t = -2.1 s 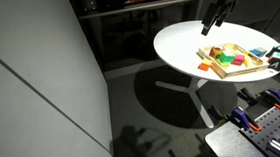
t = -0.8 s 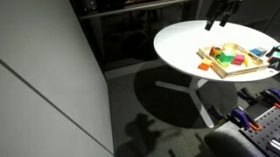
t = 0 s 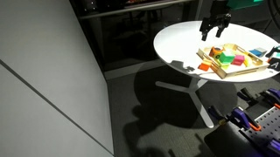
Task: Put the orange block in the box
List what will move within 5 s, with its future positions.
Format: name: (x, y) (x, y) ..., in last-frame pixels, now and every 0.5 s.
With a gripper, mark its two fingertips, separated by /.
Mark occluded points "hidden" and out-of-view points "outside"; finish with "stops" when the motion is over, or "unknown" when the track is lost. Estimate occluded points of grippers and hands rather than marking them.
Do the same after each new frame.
black robot gripper: (203, 40)/(217, 37) (206, 47)/(219, 42) (207, 50)/(217, 44) (212, 49)/(220, 42) (213, 50)/(220, 42) (211, 53)/(218, 45) (206, 58)/(213, 49) (208, 62)/(213, 53) (208, 65)/(213, 57) (207, 65)/(211, 58) (206, 63)/(209, 58)

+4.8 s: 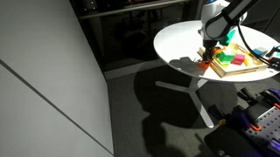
orange block: (206, 63) (206, 63) (207, 61) (210, 55) (221, 48) (234, 46) (241, 50) (249, 53) (248, 59) (246, 62) (245, 62)
black robot gripper: (206, 64)/(210, 58) (206, 63)/(209, 59) (207, 60)/(210, 56) (211, 53)/(214, 50) (222, 46)/(226, 43) (235, 45)/(240, 42) (242, 49)/(247, 46) (249, 52)/(255, 50) (248, 54)/(259, 50) (241, 54)/(255, 49) (243, 53)/(256, 48)

